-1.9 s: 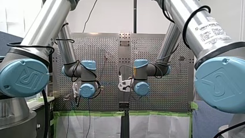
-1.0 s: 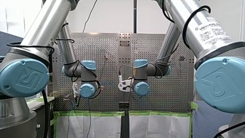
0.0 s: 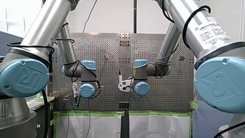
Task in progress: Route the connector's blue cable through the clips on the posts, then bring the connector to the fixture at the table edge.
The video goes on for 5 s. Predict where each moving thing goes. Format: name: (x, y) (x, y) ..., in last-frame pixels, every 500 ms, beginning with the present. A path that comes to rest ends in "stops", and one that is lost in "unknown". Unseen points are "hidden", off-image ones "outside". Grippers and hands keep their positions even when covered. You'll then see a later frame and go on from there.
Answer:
blue cable with connector: (89, 104) (89, 104) (89, 104) (89, 104) (89, 104) (89, 104) (89, 104) (89, 105) (89, 105) (93, 103) (93, 98)
robot's left gripper: (96, 84) (96, 84) (96, 84) (96, 84) (96, 84) (96, 86) (96, 87) (96, 87) (96, 87) (101, 82) (99, 74)
robot's right gripper: (131, 81) (131, 81) (131, 81) (131, 81) (131, 81) (131, 81) (132, 83) (132, 83) (132, 83) (132, 81) (132, 70)

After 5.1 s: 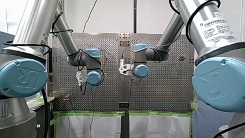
blue cable with connector: (93, 98) (92, 95) (92, 93) (91, 92) (90, 90) (90, 89) stops
robot's left gripper: (98, 72) (96, 69) (96, 66) (95, 63) (95, 61) (94, 59) (95, 58) (95, 57) (95, 58) (95, 59) (97, 58)
robot's right gripper: (132, 69) (131, 65) (132, 62) (133, 60) (134, 60) (133, 58) (133, 57) (134, 57) (134, 58) (135, 58) (137, 57)

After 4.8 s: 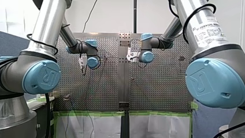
blue cable with connector: (89, 88) (91, 88) (91, 87) (91, 87) (91, 87) (92, 87) (94, 87) (99, 88) stops
robot's left gripper: (96, 58) (97, 60) (97, 59) (96, 60) (98, 62) (97, 65) (98, 60) (102, 62) (100, 60) (101, 59) (101, 57)

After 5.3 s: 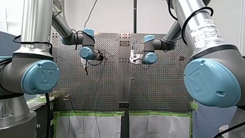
robot's left gripper: (101, 57) (101, 57) (103, 56) (106, 55) (114, 58) (115, 54) (111, 56) stops

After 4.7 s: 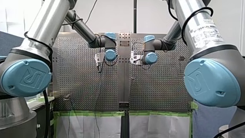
blue cable with connector: (100, 88) (100, 88) (100, 88) (100, 88) (98, 88) stops
robot's left gripper: (111, 57) (112, 57) (112, 57) (113, 59) (115, 64) (116, 67) (119, 69) (121, 75) (123, 75) (124, 77) (123, 78)
robot's right gripper: (139, 62) (139, 61) (139, 62) (139, 63) (139, 64) (140, 68) (141, 70) (143, 74) (146, 78) (150, 78) (152, 81)

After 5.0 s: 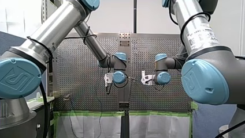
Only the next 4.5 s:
robot's left gripper: (123, 78) (124, 79) (124, 81) (125, 80) (126, 80) stops
robot's right gripper: (152, 81) (150, 80) (152, 80) (153, 79) (156, 78) (157, 78) stops

